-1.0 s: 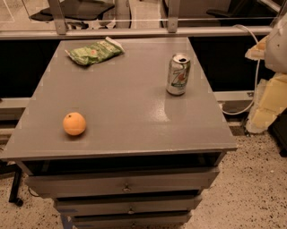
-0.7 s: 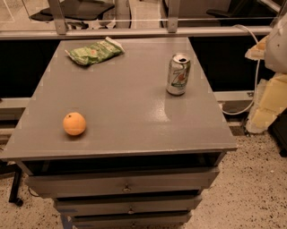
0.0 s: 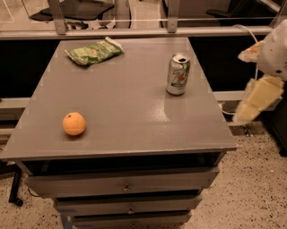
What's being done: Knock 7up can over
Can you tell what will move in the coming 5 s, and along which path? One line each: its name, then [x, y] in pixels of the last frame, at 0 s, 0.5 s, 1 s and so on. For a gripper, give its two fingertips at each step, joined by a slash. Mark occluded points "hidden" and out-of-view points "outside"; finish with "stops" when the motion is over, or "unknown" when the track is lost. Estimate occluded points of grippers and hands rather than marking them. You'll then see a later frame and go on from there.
silver 7up can: [178, 74] [178, 74] [178, 74] [178, 74] [178, 74] [178, 74] [178, 72] [173, 67] [168, 60] [162, 65] [160, 78]
robot gripper with yellow fingers: [237, 122]/[239, 57] [210, 102]/[222, 52] [191, 88]/[210, 47] [181, 86]/[198, 53] [173, 85]/[188, 57] [168, 81]/[181, 60] [167, 75]/[174, 62] [164, 71]/[169, 56] [159, 68]/[162, 53] [156, 77]/[152, 59] [157, 92]/[148, 72]

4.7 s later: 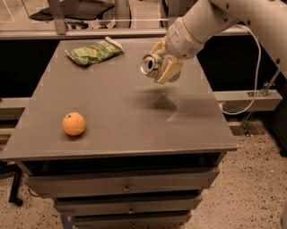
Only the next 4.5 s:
silver 7up can: [161, 68] [160, 82] [159, 92] [159, 94] [157, 95] [162, 98] [160, 97] [159, 97] [161, 98] [164, 98]
robot gripper with yellow fingers: [155, 82]/[149, 63] [159, 97]/[147, 77] [161, 106]/[144, 87] [162, 108]/[143, 89] [162, 110]/[140, 90] [178, 112]/[132, 83] [184, 112]/[130, 81] [185, 111]/[132, 79] [189, 108]/[146, 71] [192, 105]/[160, 63]

